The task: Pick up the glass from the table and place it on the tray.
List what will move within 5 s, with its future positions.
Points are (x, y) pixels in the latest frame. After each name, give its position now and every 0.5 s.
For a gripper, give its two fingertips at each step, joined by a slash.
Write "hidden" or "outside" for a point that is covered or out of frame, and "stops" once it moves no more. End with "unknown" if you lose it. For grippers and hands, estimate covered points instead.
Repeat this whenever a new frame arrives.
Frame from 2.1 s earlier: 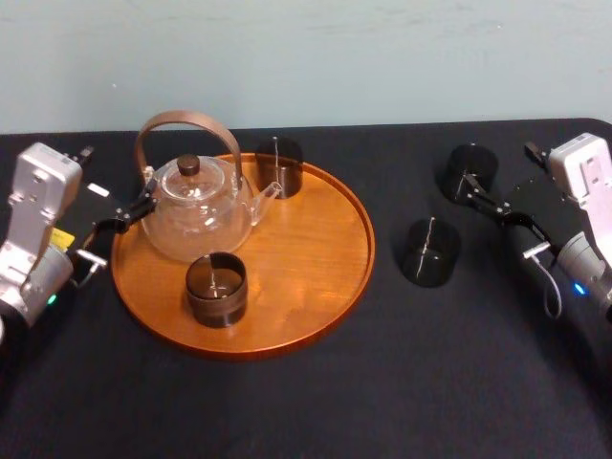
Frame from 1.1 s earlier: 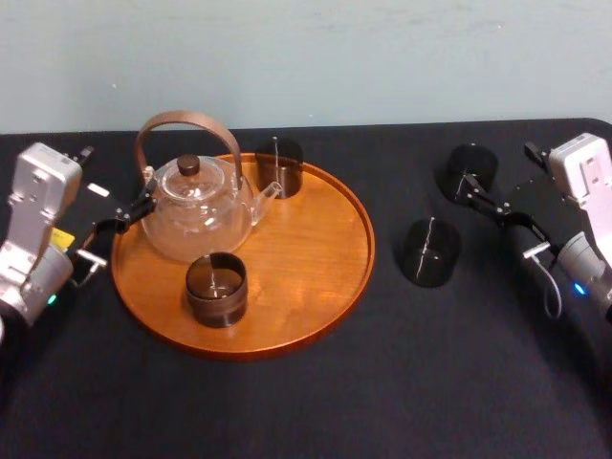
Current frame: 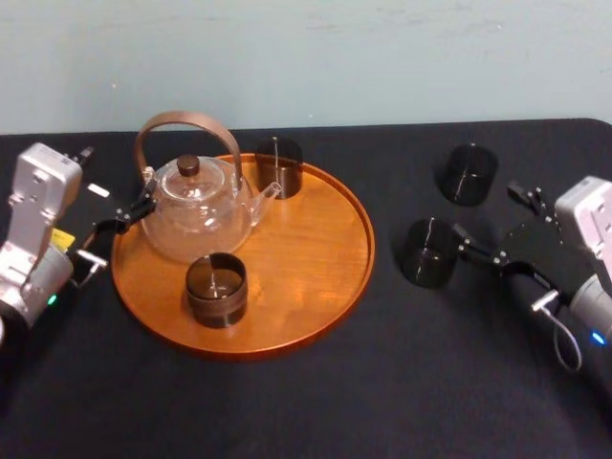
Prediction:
smoky glass cup: (430, 252) (430, 252) (430, 252) (430, 252) (430, 252) (430, 249) (430, 246) (429, 246) (422, 243) (403, 233) (383, 223)
robot's right gripper: (460, 229)/(511, 193) (442, 264)/(490, 224) (438, 274)/(485, 237) (431, 282)/(476, 248) (431, 279)/(475, 248) (422, 270)/(464, 239) (412, 264)/(453, 234) (400, 257)/(439, 227) (401, 255)/(437, 228) (399, 249)/(435, 221) (364, 238)/(400, 206)

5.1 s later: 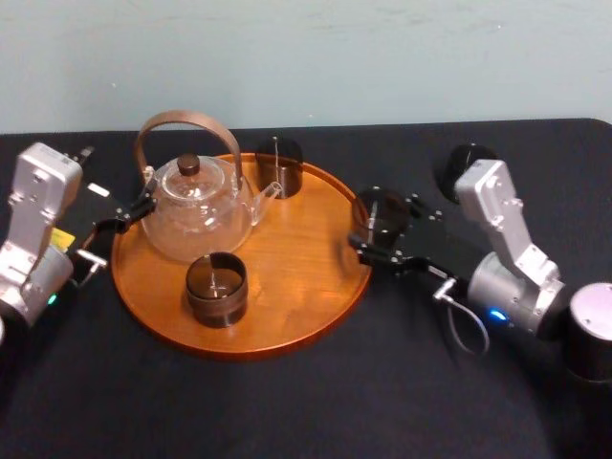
smoky glass cup: (380, 221) (334, 236) (297, 251) (291, 260) (283, 267) (280, 272) (278, 276) stops
robot's right gripper: (352, 238)/(388, 204) (297, 251)/(331, 214) (272, 270)/(304, 230) (267, 278)/(299, 238) (260, 285)/(291, 245) (253, 293)/(284, 253) (255, 295)/(286, 256) (255, 298)/(288, 255) (256, 296)/(290, 253) (270, 297)/(305, 253) (299, 301)/(335, 256)

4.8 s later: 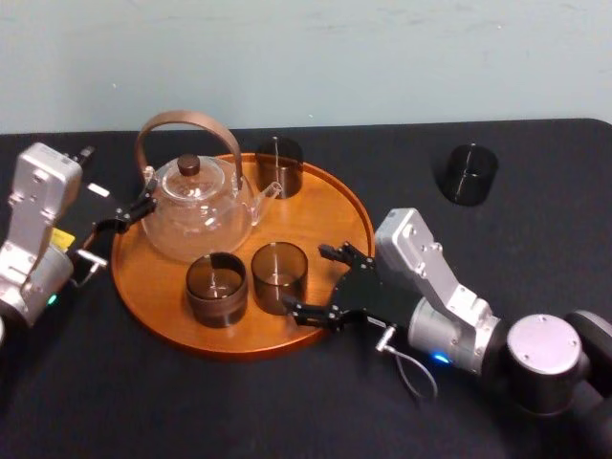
robot's right gripper: (286, 299)/(322, 255) (328, 304)/(364, 259) (392, 271)/(433, 231) (446, 236)/(492, 208) (483, 216)/(531, 196) (477, 201)/(524, 181) (466, 191)/(511, 172) (455, 181)/(499, 162) (445, 171)/(489, 153) stops

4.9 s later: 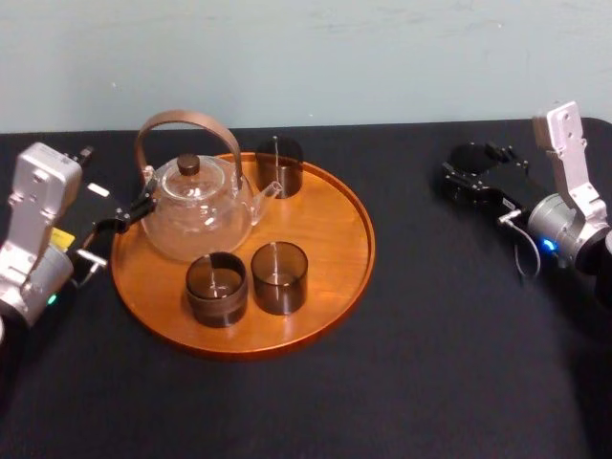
smoky glass cup: (468, 174) (468, 174) (468, 174) (468, 174) (468, 174) (466, 174) (454, 164) (412, 158) (375, 170) (350, 184) (333, 192)
robot's right gripper: (447, 169)/(486, 153) (447, 170)/(487, 153) (447, 170)/(487, 153) (447, 170)/(487, 153) (447, 170)/(487, 153) (447, 170)/(487, 153) (432, 162)/(472, 143) (390, 158)/(428, 133) (352, 171)/(389, 144) (325, 186)/(360, 158) (309, 196)/(344, 166)

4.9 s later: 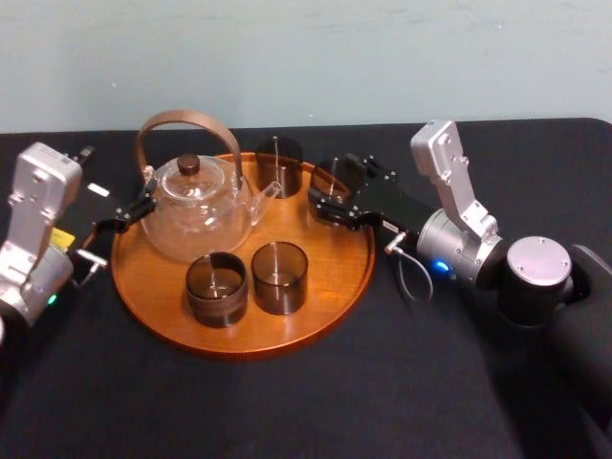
smoky glass cup: (335, 191) (328, 197) (321, 203) (317, 208) stops
robot's right gripper: (312, 194)/(346, 164) (300, 201)/(333, 171) (297, 207)/(329, 178) (294, 211)/(326, 182) (291, 213)/(324, 183) (292, 213)/(324, 183) (292, 214)/(328, 181) (304, 198)/(342, 164) (338, 188)/(379, 153) (409, 184)/(456, 153) (451, 179)/(502, 153)

